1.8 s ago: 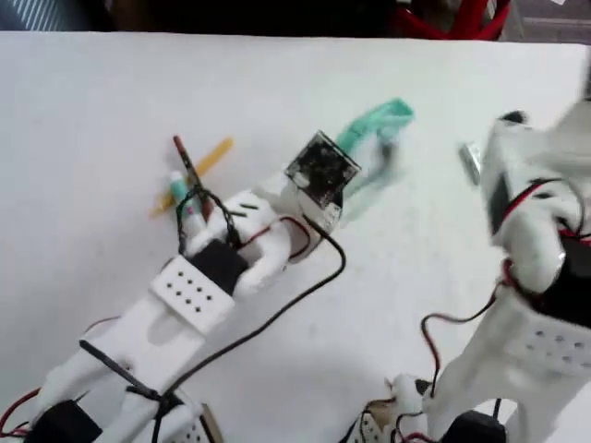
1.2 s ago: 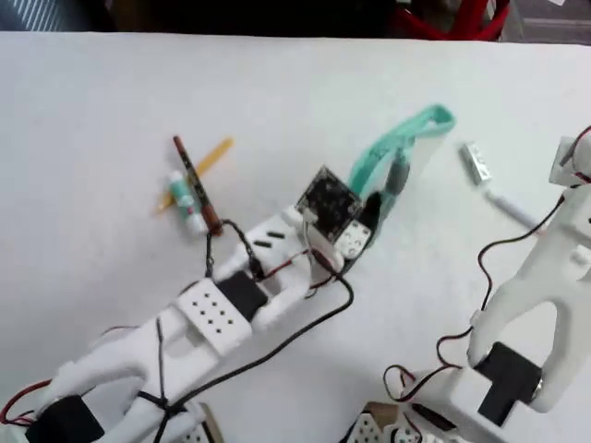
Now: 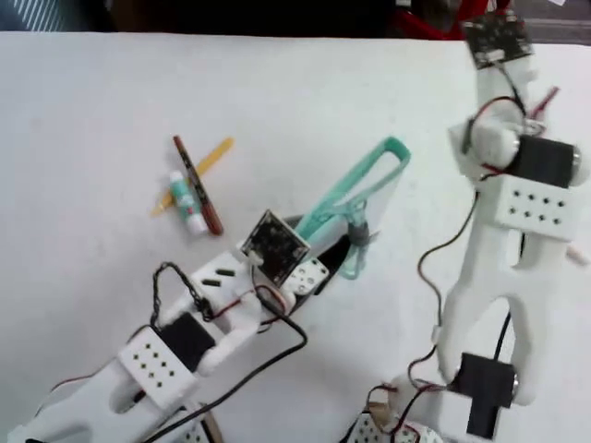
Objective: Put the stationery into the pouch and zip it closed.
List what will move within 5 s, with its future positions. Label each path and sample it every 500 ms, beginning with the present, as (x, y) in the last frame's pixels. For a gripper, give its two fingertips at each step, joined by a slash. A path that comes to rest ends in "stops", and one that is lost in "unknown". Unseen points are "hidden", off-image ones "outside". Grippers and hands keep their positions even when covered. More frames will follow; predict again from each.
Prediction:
pale lavender pen: (535, 225) (535, 225) (535, 225) (557, 205) (491, 115) (416, 96) (393, 104) hidden hidden hidden hidden
right gripper: (485, 159)/(513, 164) (498, 187)/(522, 183) (511, 216)/(531, 201) (545, 197)/(557, 191) (489, 99)/(506, 102) (412, 66)/(435, 72) (388, 76)/(409, 80) (414, 91)/(441, 95) (458, 101)/(497, 108) (471, 129)/(503, 137) (464, 156)/(490, 158)

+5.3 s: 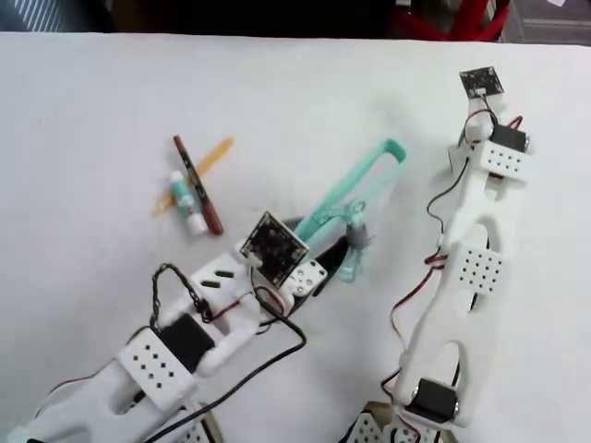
small white rectangular eraser: hidden hidden hidden hidden (375, 120) (381, 128) (386, 136) (385, 138) (385, 138) (385, 138) (387, 150)
left gripper: (338, 222)/(348, 236) (337, 225)/(347, 239) (337, 225)/(347, 239) (337, 225)/(347, 239) (335, 224)/(347, 239) (330, 221)/(348, 241) (324, 218)/(349, 242) stops
right gripper: (464, 164)/(488, 162) (486, 145)/(501, 149) (551, 118)/(568, 125) (429, 114)/(453, 113) (360, 114)/(390, 109) (370, 122)/(406, 115) (380, 129)/(421, 121) (401, 95)/(435, 90) (408, 44)/(426, 36) (407, 84)/(421, 80) (404, 115)/(418, 114)

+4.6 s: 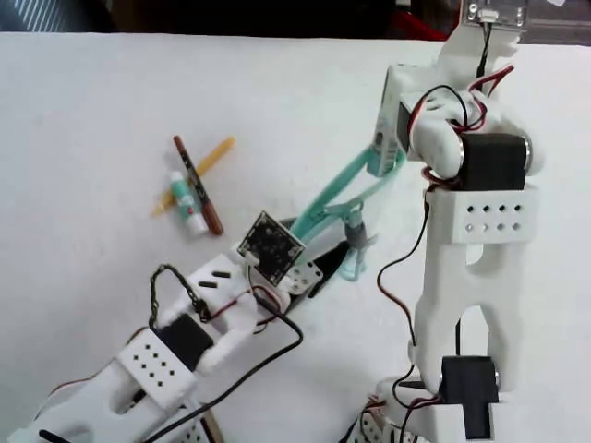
translucent pouch with teal zipper: (344, 215) (344, 220) (343, 223) (340, 218) (340, 218) (338, 219) (335, 218) (333, 218) stops
small white rectangular eraser: (385, 138) (387, 152) (389, 163) hidden hidden hidden hidden hidden hidden hidden hidden
left gripper: (323, 218)/(349, 242) (324, 219)/(350, 242) (324, 219)/(349, 243) (321, 219)/(346, 243) (321, 219)/(346, 243) (321, 219)/(346, 243) (262, 203)/(289, 220) (203, 186)/(232, 197) (156, 175)/(186, 180) (163, 185)/(188, 187) (169, 194)/(191, 195)
right gripper: (406, 97)/(421, 94) (403, 120)/(417, 119) (402, 140)/(415, 141) (406, 152)/(419, 154) (405, 172)/(417, 172) (398, 176)/(410, 176) stops

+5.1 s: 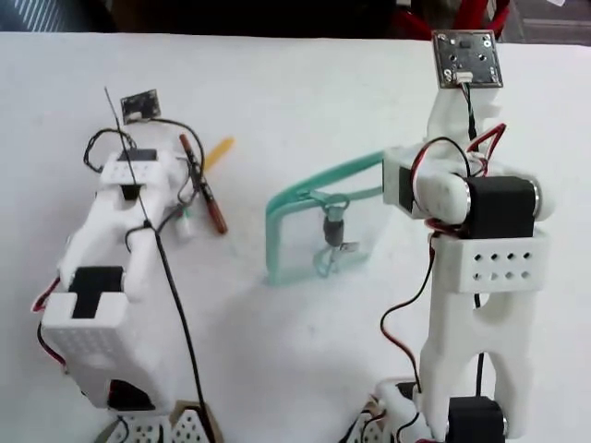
green and white glue stick: (183, 207) (211, 142) (265, 116) (358, 148) (351, 144) (348, 141) (357, 145) hidden hidden hidden hidden
left gripper: (170, 196)/(191, 197) (196, 132)/(230, 135) (251, 103)/(290, 112) (349, 129)/(383, 147) (342, 126)/(375, 142) (339, 125)/(371, 139) (349, 136)/(381, 153) (243, 126)/(278, 136) (173, 143)/(205, 144) (176, 160)/(201, 159) (184, 168)/(202, 167)

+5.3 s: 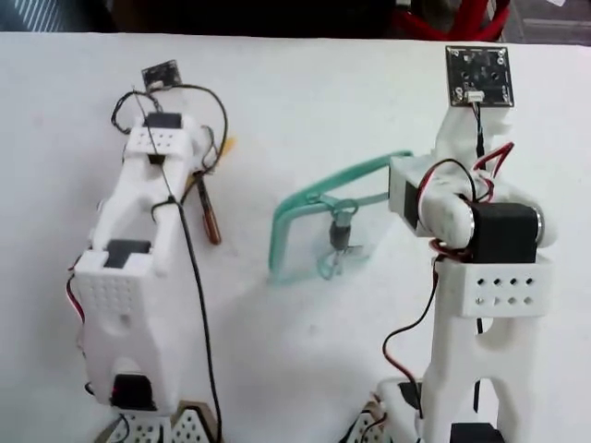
translucent pouch with teal zipper: (334, 220) (334, 220) (334, 220) (334, 220) (334, 220) (334, 220) (334, 220) (334, 220) (338, 219) (347, 224) (360, 217)
brown marker pen: (203, 193) (238, 111) (319, 116) (345, 124) (333, 122) (351, 138) (359, 151) (354, 182) (358, 205) (366, 204) (360, 231)
left gripper: (189, 173)/(202, 172) (226, 74)/(245, 72) (315, 81)/(336, 93) (339, 99)/(360, 111) (322, 97)/(344, 103) (339, 114)/(361, 122) (353, 126)/(372, 135) (356, 149)/(378, 164) (260, 150)/(288, 165) (241, 184)/(269, 192) (232, 184)/(258, 189)
right gripper: (404, 186)/(416, 186) (404, 186)/(416, 186) (404, 186)/(416, 186) (404, 186)/(416, 186) (404, 186)/(416, 186) (404, 186)/(416, 186) (404, 186)/(416, 186) (404, 186)/(416, 186) (411, 186)/(423, 186) (406, 173)/(420, 171) (408, 172)/(420, 172)

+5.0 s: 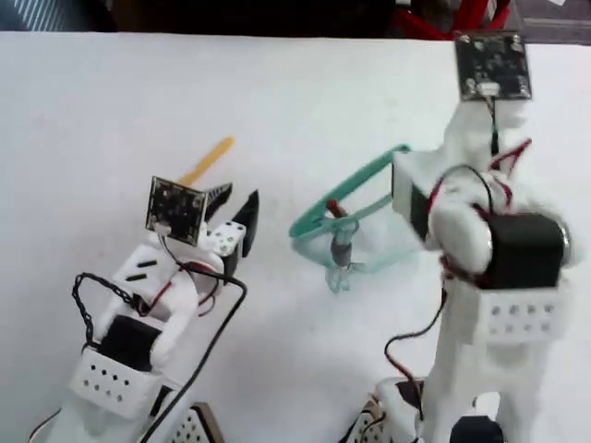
translucent pouch with teal zipper: (360, 217) (366, 220) (379, 216) (393, 213) (419, 218) (424, 222) (413, 223) (415, 203) (421, 200) stops
brown marker pen: (360, 231) (356, 221) (366, 220) (376, 218) (414, 226) (423, 235) (409, 241) (415, 214) (428, 213) stops
left gripper: (232, 184)/(258, 189) (231, 187)/(257, 193) (248, 196)/(272, 203) (264, 205)/(288, 214) (300, 194)/(319, 202) (313, 188)/(332, 195) (307, 189)/(329, 197) (321, 203)/(342, 214) (387, 224)/(407, 240) (406, 241)/(426, 260) (261, 178)/(284, 186)
right gripper: (408, 172)/(420, 172) (440, 182)/(452, 184) (442, 180)/(454, 182) (445, 178)/(457, 180) (475, 184)/(487, 187) (474, 184)/(486, 188) (449, 179)/(461, 182) (433, 162)/(445, 164) stops

